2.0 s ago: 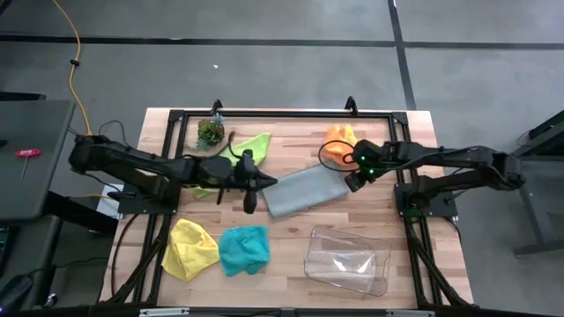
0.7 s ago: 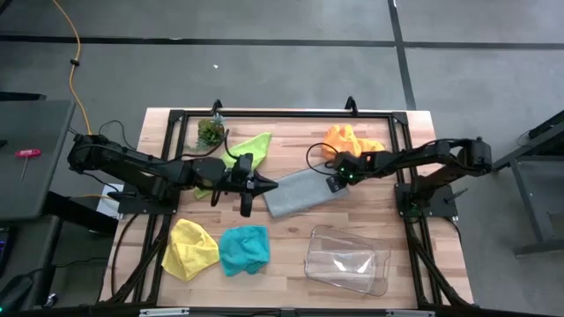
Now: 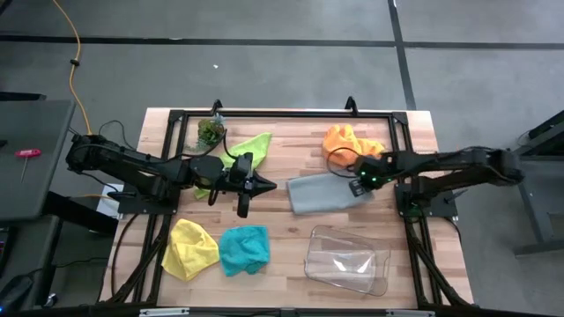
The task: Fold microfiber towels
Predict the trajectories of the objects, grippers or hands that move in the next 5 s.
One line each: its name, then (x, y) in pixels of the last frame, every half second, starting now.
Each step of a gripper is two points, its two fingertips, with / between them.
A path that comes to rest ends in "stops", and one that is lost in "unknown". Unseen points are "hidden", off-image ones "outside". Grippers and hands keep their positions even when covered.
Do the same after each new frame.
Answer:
gray microfiber towel: (330, 192) (330, 190) (316, 190) (307, 189) (315, 190) (334, 194) (327, 193) (321, 193) stops
robot's left gripper: (277, 186)/(277, 186) (277, 182)/(277, 182) (277, 181)/(277, 181) (271, 186)/(271, 186) (282, 201)/(282, 201) (291, 198)/(291, 198) (300, 201)/(300, 201) stops
robot's right gripper: (364, 185)/(364, 185) (359, 180)/(359, 180) (332, 187)/(332, 187) (322, 184)/(322, 184) (352, 191)/(352, 191) (356, 187)/(356, 187) (335, 190)/(335, 190) (320, 192)/(320, 192) (316, 193)/(317, 193) (308, 190)/(315, 189) (311, 190)/(320, 190)

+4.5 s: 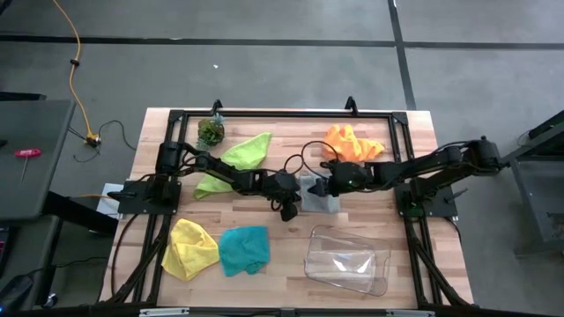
gray microfiber towel: (319, 194) (319, 193) (318, 193) (318, 195) (317, 197) (316, 197) (316, 197) (327, 198) (352, 200) (370, 201) (377, 202)
robot's left gripper: (300, 199)/(300, 199) (300, 199)/(300, 199) (300, 199)/(300, 199) (300, 199)/(300, 199) (295, 195)/(295, 195) (284, 183)/(284, 183) (271, 181)/(271, 181) (267, 179)/(267, 179) stops
robot's right gripper: (308, 190)/(315, 189) (311, 190)/(320, 190) (309, 189)/(316, 191) (310, 181)/(318, 181) (322, 182)/(333, 175) (331, 194)/(342, 190) (316, 198)/(317, 197) (318, 197)/(318, 197) (361, 202)/(361, 202) (382, 202)/(382, 202) (368, 189)/(368, 189)

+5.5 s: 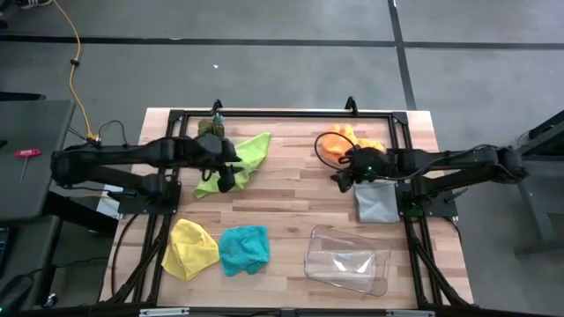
lime green microfiber towel: (234, 165) (234, 165) (234, 165) (234, 165) (235, 164) (247, 157) (269, 149) (266, 160) stops
robot's left gripper: (241, 161)/(243, 169) (231, 174)/(233, 186) (233, 170)/(233, 181) (234, 170)/(233, 181) (237, 173)/(237, 174) (257, 132)/(257, 132) (261, 119)/(261, 119) (260, 144)/(260, 144) (251, 131)/(251, 131) stops
robot's right gripper: (331, 177)/(336, 173) (327, 184)/(333, 180) (326, 184)/(333, 179) (326, 184)/(333, 179) (326, 183)/(332, 178) (319, 181)/(325, 176) (313, 184)/(317, 178) (296, 193)/(299, 185) (275, 181)/(279, 173) (275, 167)/(278, 158) (273, 171)/(276, 161)

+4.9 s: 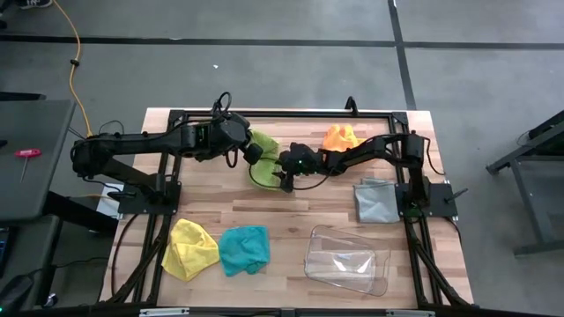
lime green microfiber towel: (264, 159) (266, 160) (266, 160) (266, 160) (266, 160) (266, 160) (266, 160) (266, 160) (267, 160) (267, 156) (269, 138)
robot's left gripper: (252, 131)/(252, 131) (254, 133)/(254, 133) (254, 134)/(254, 134) (254, 133)/(254, 133) (254, 133)/(254, 133) (254, 133)/(254, 133) (254, 133)/(254, 133) (254, 133)/(254, 133) (254, 133)/(254, 133) (251, 129)/(251, 129) (233, 112)/(233, 112)
robot's right gripper: (273, 172)/(276, 163) (270, 168)/(273, 158) (274, 169)/(276, 161) (274, 168)/(275, 164) (274, 167)/(275, 163) (273, 168)/(275, 164) (272, 170)/(275, 161) (275, 169)/(277, 163) (274, 167)/(275, 164) (276, 160)/(276, 160) (303, 139)/(303, 139)

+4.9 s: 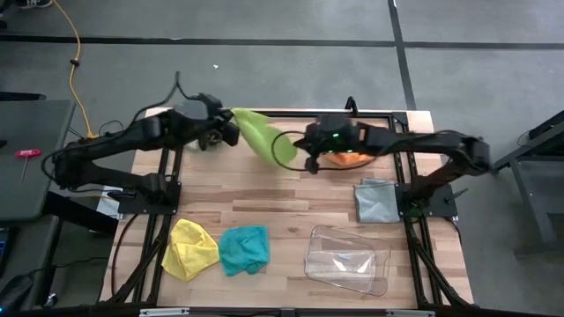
lime green microfiber towel: (265, 137) (282, 145) (291, 156) (286, 147) (283, 169) (283, 181) (284, 185) stops
robot's left gripper: (234, 111)/(234, 111) (244, 130)/(244, 130) (242, 150)/(242, 150) (228, 125)/(228, 125) (231, 168)/(231, 168) (231, 212)/(231, 212) (238, 186)/(238, 186) (241, 178)/(241, 178) (242, 181)/(242, 181) (240, 175)/(242, 179) (242, 159)/(246, 166)
robot's right gripper: (295, 144)/(295, 144) (325, 129)/(325, 129) (328, 131)/(328, 131) (331, 120)/(331, 120) (328, 164)/(328, 164) (330, 200)/(330, 200) (331, 183)/(331, 183) (330, 178)/(330, 178) (330, 178)/(330, 178) (327, 178)/(331, 176) (329, 185)/(339, 181)

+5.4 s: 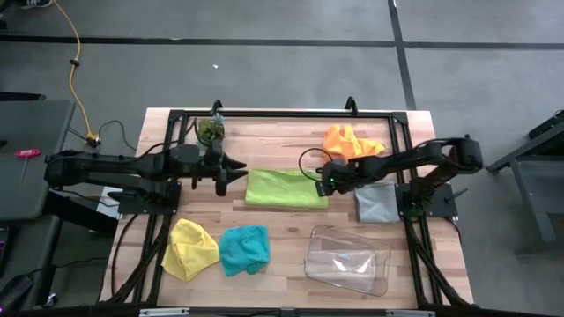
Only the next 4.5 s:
lime green microfiber towel: (286, 188) (286, 188) (286, 188) (300, 187) (315, 186) (311, 185) (300, 186) (296, 185) stops
robot's left gripper: (246, 166)/(248, 172) (246, 164)/(248, 171) (245, 162)/(248, 168) (245, 161)/(248, 167) (245, 161)/(248, 167) (245, 159)/(247, 165) (245, 158)/(247, 164) (252, 176)/(253, 177) (272, 191)/(272, 191) (276, 192)/(276, 192)
robot's right gripper: (323, 191)/(334, 188) (319, 189)/(330, 188) (319, 188)/(328, 188) (322, 188)/(324, 188) (347, 177)/(347, 177) (333, 172)/(333, 172) (307, 179)/(307, 179) (303, 179)/(303, 179) (302, 181)/(302, 181) (299, 176)/(299, 176)

